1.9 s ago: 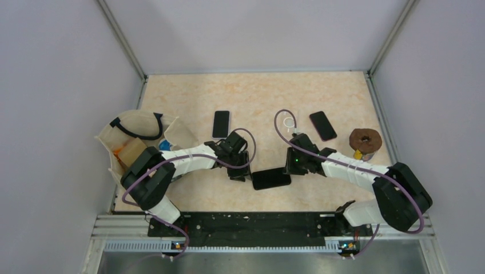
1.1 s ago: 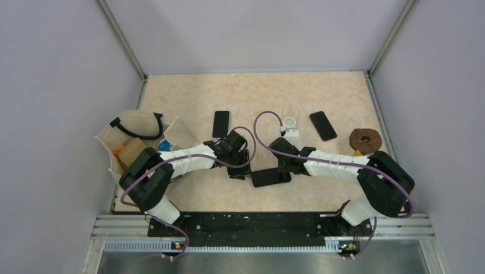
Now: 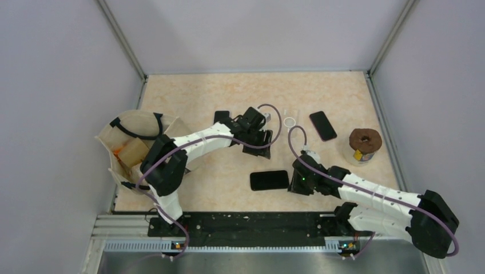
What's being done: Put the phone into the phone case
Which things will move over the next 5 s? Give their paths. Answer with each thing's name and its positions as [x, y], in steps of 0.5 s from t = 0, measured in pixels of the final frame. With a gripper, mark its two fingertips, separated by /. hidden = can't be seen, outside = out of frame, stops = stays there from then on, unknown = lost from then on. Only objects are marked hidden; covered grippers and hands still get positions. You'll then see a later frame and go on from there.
black phone in dark case: [269, 180] [269, 179] [265, 172] [262, 167] stops
robot's left gripper: [258, 155]/[269, 157] [257, 159]/[267, 161] [241, 152]/[250, 152] [237, 153]/[246, 153] [237, 155]/[246, 155] [236, 158]/[246, 158] [238, 165]/[254, 167] [250, 159]/[267, 168] [254, 159]/[269, 172] [257, 160]/[272, 173] [258, 160]/[270, 171]
robot's right gripper: [289, 189]/[292, 190] [282, 190]/[284, 190] [279, 173]/[281, 174] [276, 162]/[283, 163] [276, 164]/[284, 165] [277, 163]/[281, 163] [277, 162]/[281, 162] [292, 136]/[306, 144] [295, 136]/[310, 145] stops

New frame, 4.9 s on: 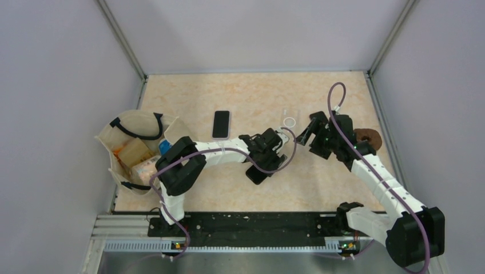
black phone in dark case: [264, 168] [261, 159] [250, 132] [247, 126] stops
black phone with purple edge: [323, 126] [323, 126] [323, 126] [323, 126] [323, 126] [323, 126] [323, 126] [323, 126] [323, 126] [322, 126] [314, 132]
clear phone case with white ring: [289, 123] [289, 123] [289, 123] [289, 123] [289, 123] [284, 141] [277, 163] stops
robot's left gripper: [257, 159]/[272, 172] [255, 153]/[268, 161] [240, 127]/[255, 129] [238, 123]/[254, 124] [237, 110]/[257, 111] [231, 125]/[250, 125] [229, 142]/[247, 140] stops
robot's right gripper: [295, 139]/[310, 148] [299, 139]/[313, 147] [299, 143]/[313, 151] [297, 134]/[309, 140] [296, 130]/[302, 132] [294, 132]/[294, 132] [284, 173]/[287, 173] [305, 124]/[321, 132] [321, 108]/[336, 118] [319, 110]/[332, 122] [302, 116]/[317, 127]

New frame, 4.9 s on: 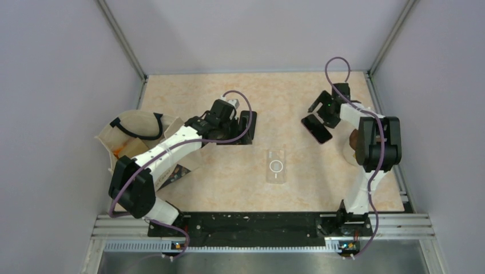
black phone with purple edge: [317, 129] [300, 149] [290, 156] [286, 157] [286, 157] [286, 157] [286, 157] [286, 157] [286, 157] [286, 157] [282, 158]
clear phone case with white ring: [276, 166] [276, 166] [271, 167] [268, 167] [268, 167] [257, 167] [251, 167] stops
robot's left gripper: [233, 143]/[251, 142] [233, 142]/[251, 142] [232, 144]/[250, 143] [240, 153]/[254, 152] [253, 169]/[262, 170] [248, 164]/[248, 164] [238, 164]/[244, 165] [232, 155]/[242, 155] [234, 155]/[244, 154] [250, 152]/[261, 150] [266, 152]/[276, 148]
robot's right gripper: [308, 112]/[322, 123] [291, 134]/[306, 144] [281, 145]/[299, 152] [277, 154]/[295, 161] [281, 155]/[300, 162] [281, 158]/[301, 162] [279, 159]/[299, 162] [279, 160]/[299, 162] [276, 162]/[296, 163] [279, 162]/[293, 163] [276, 163]/[289, 164]

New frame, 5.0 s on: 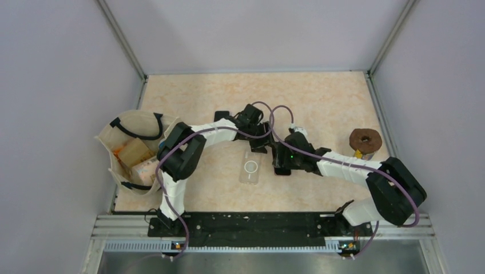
black phone with purple edge: [282, 158] [281, 157] [277, 153] [270, 144] [268, 142] [267, 146] [260, 158] [257, 164] stops
robot's left gripper: [267, 152]/[277, 148] [280, 150]/[280, 149] [269, 142]/[270, 141] [268, 134]/[268, 133] [266, 133]/[268, 130] [237, 143]/[241, 141] [234, 165]/[234, 165] [243, 168]/[243, 168] [246, 169]/[246, 169] stops
robot's right gripper: [275, 163]/[289, 164] [273, 162]/[288, 164] [275, 154]/[291, 158] [266, 140]/[271, 143] [267, 138]/[267, 138] [266, 146]/[266, 146] [258, 160]/[258, 160] [257, 162]/[257, 162] [256, 164]/[256, 164] [255, 164]/[255, 164] [256, 164]/[261, 166]

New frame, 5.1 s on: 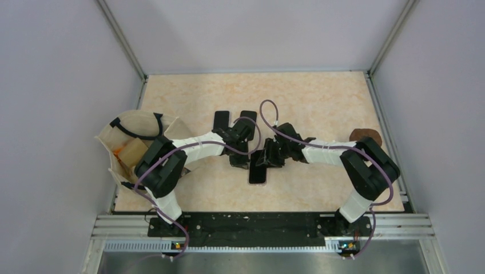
black phone with purple edge: [258, 167] [261, 167] [261, 167] [262, 167] [261, 167] [261, 167] [261, 167] [261, 167] [263, 168] [267, 171] [273, 176]
clear phone case with white ring: [258, 167] [261, 167] [261, 167] [262, 167] [261, 167] [261, 167] [261, 167] [261, 167] [263, 168] [267, 171] [273, 176]
robot's left gripper: [247, 168]/[247, 168] [250, 166]/[250, 166] [250, 168]/[250, 168] [251, 169]/[251, 169] [251, 169]/[251, 169] [251, 169]/[251, 169] [251, 169]/[251, 169] [251, 169]/[251, 169] [252, 159]/[252, 159] [267, 157]/[267, 157] [263, 152]/[265, 152]
robot's right gripper: [257, 164]/[263, 166] [261, 163]/[269, 164] [265, 169]/[272, 170] [269, 174]/[270, 174] [269, 175]/[269, 175] [269, 176]/[269, 176] [269, 177]/[269, 176] [268, 175]/[269, 175] [271, 157]/[276, 158] [290, 142]/[295, 143] [294, 157]/[298, 158]

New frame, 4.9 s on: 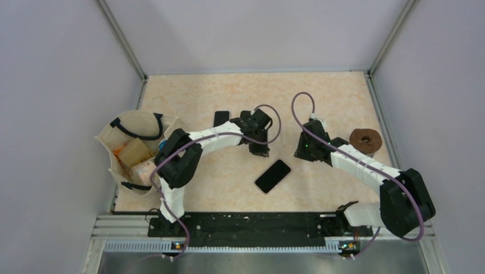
robot's left gripper: [266, 155]/[267, 155] [245, 179]/[247, 179] [256, 191]/[257, 191] [255, 190]/[256, 190] [248, 169]/[249, 169] [241, 174]/[243, 174] [246, 185]/[253, 184] stops
robot's right gripper: [296, 154]/[300, 155] [288, 161]/[292, 162] [285, 162]/[289, 162] [285, 162]/[288, 162] [286, 170]/[290, 170] [287, 171]/[293, 172] [285, 178]/[289, 178] [285, 178]/[285, 178] stops

